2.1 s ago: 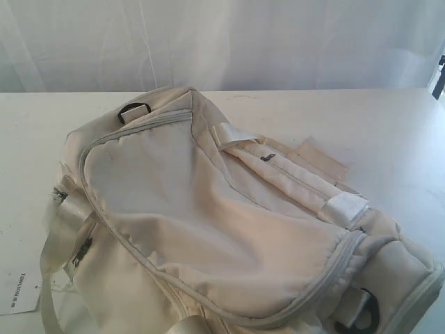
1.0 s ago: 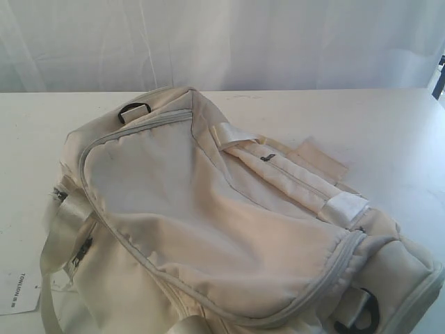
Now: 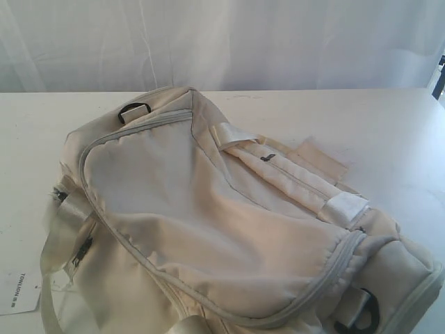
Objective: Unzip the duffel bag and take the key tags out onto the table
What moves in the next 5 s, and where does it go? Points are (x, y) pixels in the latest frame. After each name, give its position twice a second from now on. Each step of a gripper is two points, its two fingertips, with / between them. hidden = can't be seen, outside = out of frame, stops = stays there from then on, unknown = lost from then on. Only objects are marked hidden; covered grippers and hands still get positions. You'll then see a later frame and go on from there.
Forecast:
beige duffel bag: (219, 233) (219, 233) (219, 233) (218, 233) (214, 231) (195, 237) stops
robot's left gripper: outside (36, 185)/(39, 186) (55, 147)/(56, 148) (93, 68)/(107, 71) (111, 139)/(113, 139) (9, 190)/(11, 190) (8, 197)/(17, 198) (57, 79)/(81, 72) (267, 153)/(292, 150) (289, 172)/(308, 172) (298, 147)/(300, 147)
robot's right gripper: outside (400, 252)/(400, 252) (365, 240)/(407, 239) (369, 265)/(389, 265) (366, 244)/(371, 244) (333, 163)/(337, 163) (333, 176)/(344, 175) (322, 117)/(358, 118) (369, 154)/(398, 150) (372, 142)/(402, 139) (371, 139)/(401, 136)

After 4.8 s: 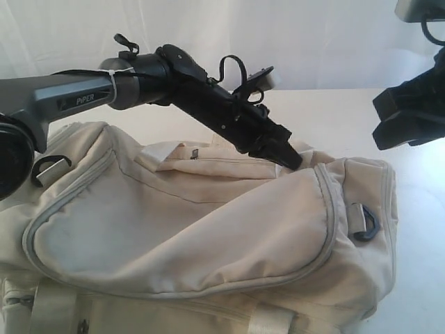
robot's left gripper: (301, 164)/(303, 164) (293, 116)/(295, 116) (289, 106)/(291, 107) stops
robot's right gripper: (372, 142)/(402, 139) (361, 123)/(390, 121) (314, 114)/(353, 116) (303, 113)/(331, 133) (292, 115)/(313, 135) (298, 121)/(307, 130) (290, 123)/(311, 142) (290, 130)/(300, 140) (311, 105)/(311, 105) (307, 114)/(335, 136) (296, 134)/(314, 153)

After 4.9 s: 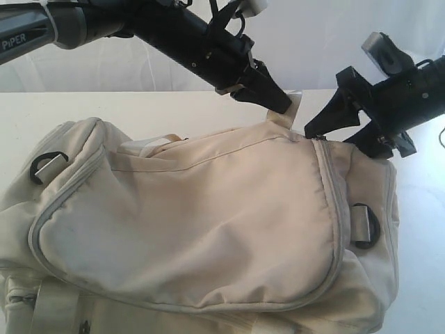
robot's left gripper: (289, 106)/(291, 106) (289, 106)/(291, 106) (289, 106)/(291, 106) (290, 104)/(292, 104) (289, 105)/(291, 105) (289, 105)/(291, 105) (289, 105)/(291, 105) (289, 105)/(291, 105) (288, 105)/(290, 105) (288, 97)/(290, 97) (288, 95)/(290, 95)
robot's right gripper: (301, 136)/(325, 158) (301, 117)/(308, 125) (311, 111)/(312, 112) (330, 99)/(331, 99) (309, 140)/(310, 140) (323, 154)/(356, 159) (320, 192)/(354, 190) (308, 191)/(334, 191) (316, 196)/(337, 195) (351, 186)/(374, 185) (344, 257)/(366, 256)

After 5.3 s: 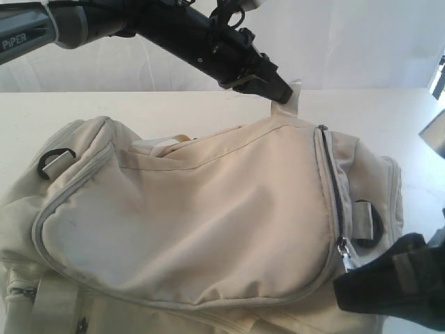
robot's left gripper: (288, 95)/(290, 95) (288, 94)/(290, 94) (284, 91)/(295, 91) (215, 88)/(227, 89) (179, 170)/(180, 172) (339, 325)/(342, 331) (337, 326)/outside (329, 287)/outside (319, 259)/(349, 325) (320, 274)/(342, 325) (316, 270)/(346, 331)
robot's right gripper: (335, 301)/(356, 301) outside (322, 300)/(322, 300) (351, 247)/(360, 243) (329, 231)/(361, 225) (313, 228)/(343, 228) (315, 218)/(321, 219) (316, 218)/(319, 218) (315, 220)/(317, 221) stops

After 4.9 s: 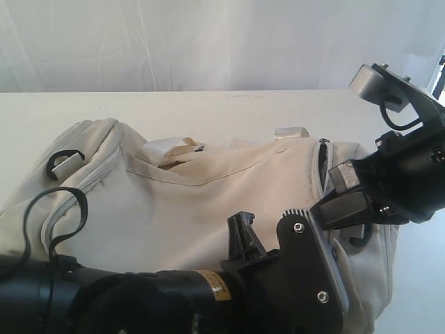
robot's left gripper: (319, 275)/(342, 325) (313, 270)/(347, 328) (323, 263)/(358, 315) (333, 289)/(342, 304) (309, 259)/(313, 266) (283, 275)/(287, 282) (254, 288)/(258, 294) (232, 298)/(235, 304) (234, 285)/(237, 289) (197, 287)/(199, 291) (105, 259)/(108, 263)
robot's right gripper: (312, 222)/(315, 222) (312, 222)/(315, 222) (312, 221)/(314, 221) (313, 224)/(315, 224) (313, 221)/(315, 221) (312, 219)/(314, 219) (313, 213)/(316, 213) (337, 204)/(339, 204) stops

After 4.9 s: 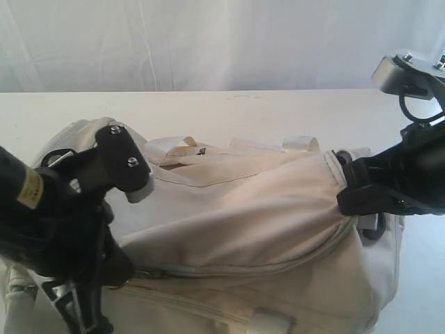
robot's left gripper: (127, 263)/(129, 268) (30, 244)/(34, 249) outside (1, 235)/(4, 239) (1, 234)/(5, 239) (1, 234)/(5, 239) (7, 229)/(10, 234) (11, 232)/(15, 236) outside outside (3, 226)/(7, 230)
robot's right gripper: (340, 205)/(342, 205) (342, 206)/(345, 206) (331, 201)/(353, 196) (339, 125)/(369, 115) (291, 136)/(292, 136) (187, 237)/(188, 237) (155, 255)/(168, 230) (134, 289)/(151, 250) (101, 326)/(124, 266) (117, 320)/(126, 295) (124, 312)/(126, 308)

